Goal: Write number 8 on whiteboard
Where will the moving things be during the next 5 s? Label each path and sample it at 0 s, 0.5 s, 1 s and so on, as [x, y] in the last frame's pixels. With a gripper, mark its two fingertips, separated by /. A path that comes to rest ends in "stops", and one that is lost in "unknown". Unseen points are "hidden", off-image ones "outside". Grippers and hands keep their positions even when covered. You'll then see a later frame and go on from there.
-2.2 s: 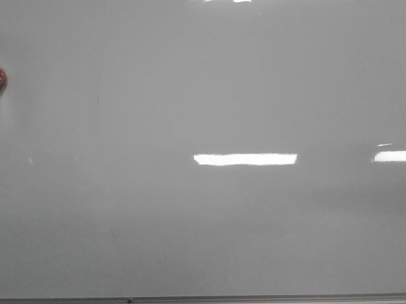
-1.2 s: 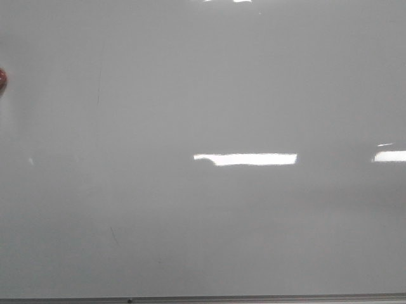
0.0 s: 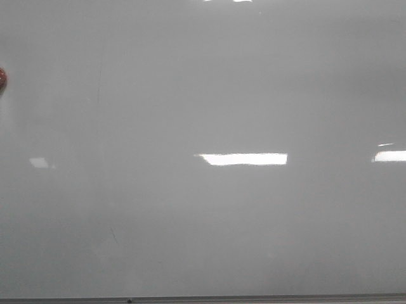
whiteboard marker with taped red magnet: [1, 79] [1, 79] [1, 79] [1, 79] hidden hidden hidden hidden hidden [117, 82] [183, 89]
robot's left gripper: outside outside outside outside outside/[2, 100] outside/[8, 96] outside/[1, 97] outside outside [87, 143]/[86, 151] [151, 113]/[150, 122]
robot's right gripper: outside outside outside outside outside outside outside outside outside outside [290, 46]/[280, 31]

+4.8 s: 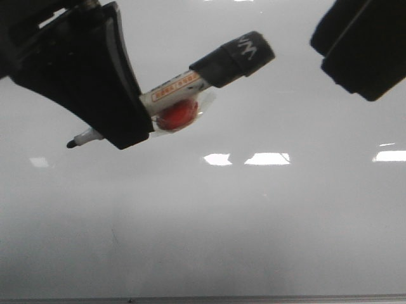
whiteboard marker with taped red magnet: [180, 90] [188, 88] [195, 87] [198, 86] [317, 53] [319, 9] [289, 4] [260, 32] [270, 70] [266, 21] [256, 46]
robot's left gripper: [134, 118]/[133, 126] [152, 114]/[151, 123] [159, 107]/[158, 116] [161, 94]/[159, 118] outside outside outside outside outside outside outside/[84, 6]
robot's right gripper: [337, 60]/[331, 46] [253, 71]/[249, 54] [238, 60]/[239, 51] [239, 59]/[239, 53] [366, 21]/[375, 20] outside outside [276, 21]/[287, 21] [276, 67]/[288, 65] [270, 3]/[282, 2] [326, 61]/[324, 51]

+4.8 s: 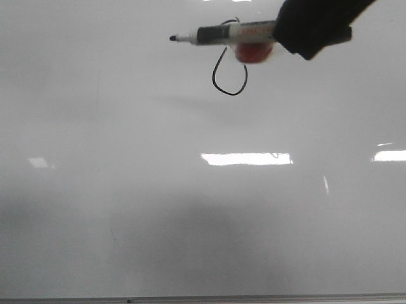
whiteboard marker with taped red magnet: [252, 35] [260, 58] [267, 76] [269, 77] hidden hidden hidden hidden hidden hidden hidden
robot's left gripper: outside [180, 62]/[186, 94] [220, 87]/[229, 109] [214, 90]/[218, 97] outside outside outside outside outside outside outside
robot's right gripper: [283, 29]/[291, 25] [337, 67]/[331, 56] [336, 67]/[330, 56] [346, 67]/[337, 47] outside outside outside outside outside outside outside

